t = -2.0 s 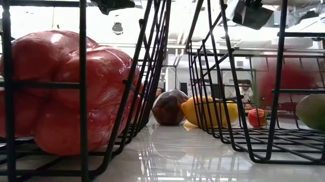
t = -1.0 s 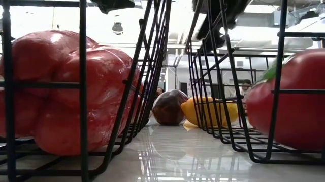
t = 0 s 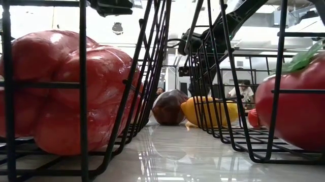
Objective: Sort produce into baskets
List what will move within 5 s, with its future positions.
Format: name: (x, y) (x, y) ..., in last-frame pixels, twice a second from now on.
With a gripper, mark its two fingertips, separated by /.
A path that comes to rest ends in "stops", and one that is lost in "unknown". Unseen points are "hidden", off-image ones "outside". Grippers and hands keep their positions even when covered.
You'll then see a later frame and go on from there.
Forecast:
red tomato with green leaves: (308, 103) (307, 103) (307, 103) (307, 103) (303, 102) (294, 104) (295, 104) (302, 104) (304, 104) stops
yellow lemon: (226, 111) (226, 111) (226, 111) (226, 111) (226, 111) (226, 111) (226, 111) (226, 109) (223, 98) (221, 38) (223, 61)
black wire basket: (279, 78) (279, 78) (279, 78) (279, 78) (279, 78) (279, 78) (281, 79) (286, 80) stops
robot's left gripper: (133, 12)/(133, 7) (132, 13)/(133, 7) (132, 13)/(133, 8) (132, 13)/(133, 8) (133, 12)/(134, 5) (132, 13)/(133, 6) (131, 16)/(131, 11) (132, 13)/(132, 10) (133, 11)/(132, 9) outside (152, 33)/(152, 22)
robot's right gripper: (188, 111)/(192, 104) (194, 111)/(197, 107) (204, 90)/(206, 87) outside/(259, 6) (264, 1)/(246, 34) (221, 70)/(226, 87) (213, 87)/(225, 99) (221, 113)/(231, 116) (225, 117)/(231, 117) (204, 37)/(208, 47) (248, 4)/(242, 35)

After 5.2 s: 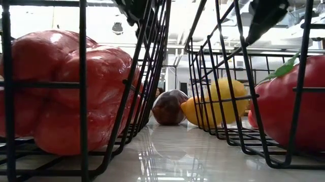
yellow lemon: (225, 101) (226, 110) stops
dark purple plum: (170, 107) (170, 107) (170, 107) (170, 107) (170, 106) (169, 105) (158, 105) (154, 106) (157, 106) (161, 106) (164, 107)
black wire basket: (66, 85) (66, 85) (66, 85) (66, 85) (65, 85) (65, 84) (64, 84) (66, 84) (68, 83) (70, 81) (71, 81)
red bell pepper: (66, 93) (66, 93) (66, 93) (66, 93) (65, 93) (64, 93) (64, 93) (70, 93) (80, 94) (90, 95) (93, 96)
robot's left gripper: (163, 44)/(162, 33) (177, 71)/(174, 58) (187, 94)/(178, 86) (192, 92)/(181, 82) (189, 98)/(173, 87) (186, 96)/(177, 96) (169, 96)/(161, 92) (170, 97)/(165, 98) (166, 87)/(168, 88) (173, 81)/(175, 85) (166, 79)/(167, 84)
robot's right gripper: (257, 21)/(249, 45) (246, 47)/(244, 54) (235, 27)/(238, 37) (236, 37)/(240, 45) (236, 36)/(240, 44) (236, 36)/(240, 45) (237, 37)/(240, 45) (237, 37)/(240, 46) (237, 36)/(240, 45) (236, 39)/(239, 47) (233, 37)/(236, 45)

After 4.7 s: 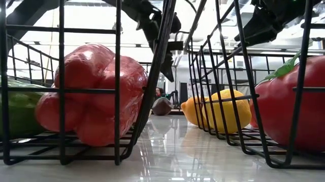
red tomato with green leaves: (305, 104) (305, 104) (305, 104) (305, 104) (305, 104) (294, 104) (288, 105) stops
black wire basket: (287, 80) (287, 80) (287, 80) (287, 80) (287, 80) (280, 79) (276, 79) stops
robot's left gripper: (171, 77)/(172, 80) (165, 77)/(165, 83) (165, 70)/(166, 68) (135, 51)/(137, 48) (131, 38)/(133, 34) (132, 38)/(133, 35) (131, 40)/(132, 38) (130, 41)/(131, 38) (130, 41)/(131, 38) (130, 42)/(130, 40) (128, 45)/(129, 42)
robot's right gripper: (234, 39)/(237, 47) (232, 36)/(235, 44) (202, 46)/(208, 53) (163, 77)/(173, 79) (157, 90)/(169, 90) (153, 94)/(166, 94) (154, 99)/(167, 98) (162, 106)/(174, 104) (163, 96)/(174, 93) (177, 111)/(186, 107) (194, 94)/(199, 91)

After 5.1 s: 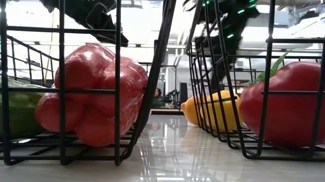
red tomato with green leaves: (287, 105) (289, 104) (289, 93) (287, 85) (290, 90) (303, 93) (324, 101) (324, 107) stops
yellow lemon: (222, 111) (222, 111) (222, 107) (224, 104) (225, 105) (227, 107) (228, 111) stops
black wire basket: (275, 79) (276, 79) (278, 70) (280, 61) (282, 62) (285, 68) (290, 81) stops
robot's left gripper: (127, 46)/(128, 43) (133, 36)/(134, 33) (136, 29)/(137, 26) (135, 33)/(136, 28) (134, 34)/(135, 30) stops
robot's right gripper: (209, 90)/(210, 89) (227, 91)/(225, 94) (211, 93)/(211, 97) (212, 92)/(211, 97) (212, 92)/(212, 97) (209, 86)/(209, 93) (208, 91)/(209, 91) (213, 99)/(212, 99) (230, 114)/(227, 112) (234, 114)/(232, 111) (235, 104)/(233, 101)

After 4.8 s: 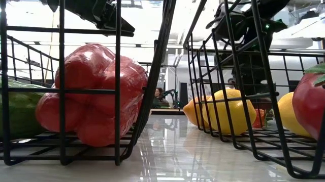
dark purple plum: hidden hidden hidden hidden (250, 91) (235, 32) (265, 66) (277, 86) (282, 96) (286, 107) (286, 107)
robot's left gripper: (133, 35)/(135, 31) (132, 38)/(133, 34) (132, 38)/(133, 34) (132, 38)/(133, 34) (131, 29)/(130, 24) (122, 6)/outside (122, 7)/outside (122, 10)/outside (120, 19)/(118, 12) (117, 21)/(117, 16) (116, 22)/(116, 17)
robot's right gripper: (234, 112)/(233, 109) (244, 106)/(241, 104) (261, 108)/(256, 106) (259, 115)/(257, 114) (243, 97)/(243, 99) (226, 31)/(224, 48) outside/(255, 22) (245, 30)/(260, 50) (237, 86)/(263, 94) (254, 106)/(276, 112) (251, 118)/(270, 121)

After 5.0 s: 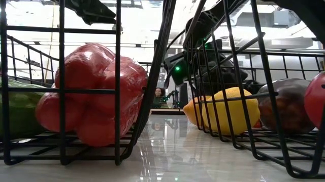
small red strawberry: (257, 118) (257, 118) (257, 118) (249, 105) (228, 73) (244, 16) (306, 60) hidden hidden hidden hidden
robot's left gripper: (116, 22)/(116, 17) (116, 23)/(116, 18) (116, 23)/(116, 18) (116, 23)/(116, 18) (114, 24)/(114, 19) (112, 21)/(111, 17) (112, 21)/(112, 16) (112, 21)/(112, 16) (109, 21)/(109, 18) (105, 16)/(106, 12) (105, 16)/(106, 12)
robot's right gripper: (251, 118)/(270, 121) (260, 124)/(273, 124) (259, 125)/(268, 126) (262, 121)/(266, 122) (229, 77)/(236, 81) (245, 13)/(253, 25) outside/(305, 10) (207, 39)/(224, 55) (197, 80)/(216, 95) (197, 85)/(208, 99) (196, 91)/(205, 104)

